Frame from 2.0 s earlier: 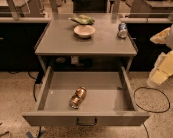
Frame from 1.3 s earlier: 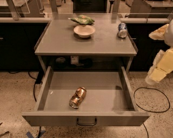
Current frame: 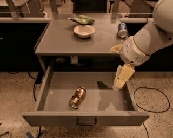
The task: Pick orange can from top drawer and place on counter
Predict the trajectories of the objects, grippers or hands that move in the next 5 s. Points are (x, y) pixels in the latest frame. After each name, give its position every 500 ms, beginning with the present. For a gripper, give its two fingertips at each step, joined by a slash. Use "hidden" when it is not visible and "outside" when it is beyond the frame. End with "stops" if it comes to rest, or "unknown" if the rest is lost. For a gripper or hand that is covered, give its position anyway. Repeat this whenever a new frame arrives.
robot gripper: (110, 50)/(115, 89) (99, 57)/(104, 93) (94, 61)/(99, 95) (92, 62)/(97, 94) (89, 63)/(95, 93) (84, 67)/(91, 96) (76, 72)/(84, 99) (73, 75)/(82, 103) (70, 79)/(79, 107) (68, 82)/(79, 109) (66, 86)/(79, 111)

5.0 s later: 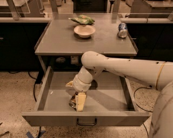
crushed orange can: (78, 98) (78, 99) (77, 98) (78, 98) (78, 99) (77, 97) (77, 93) (77, 94) (77, 94) (77, 93) (78, 88)
robot gripper: (66, 86)/(79, 111) (65, 87)/(80, 112) (64, 86)/(79, 111) (65, 85)/(80, 109) (66, 82)/(79, 106) (66, 84)/(78, 105) (68, 91)/(74, 101) (68, 92)/(73, 101) (68, 92)/(73, 100) (68, 91)/(73, 99) (69, 86)/(75, 94)

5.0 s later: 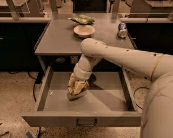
crushed orange can: (78, 88) (80, 83) (81, 80) (81, 77) (81, 75) (79, 70) (78, 65) (78, 62) (77, 59) (77, 56) (76, 52)
robot gripper: (69, 86)/(75, 94) (71, 81)/(77, 89) (72, 75)/(78, 84) (72, 73)/(78, 81) (72, 71)/(77, 79) (70, 66)/(76, 74) (69, 61)/(74, 69) (68, 58)/(73, 65) (67, 55)/(72, 62) (66, 52)/(71, 59) (65, 49)/(71, 56)

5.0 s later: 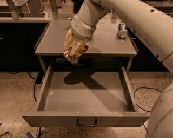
crushed orange can: (76, 52) (77, 49) (79, 46) (82, 41) (85, 39) (89, 38) (93, 37) stops
robot gripper: (65, 49)/(71, 56) (67, 46)/(72, 52) (69, 43)/(75, 49) (72, 39)/(77, 44) (74, 37)/(78, 41) (75, 37)/(79, 40) (77, 37)/(79, 39) (77, 36)/(81, 41) (74, 33)/(83, 44) (71, 19)/(93, 48) (72, 16)/(94, 45)

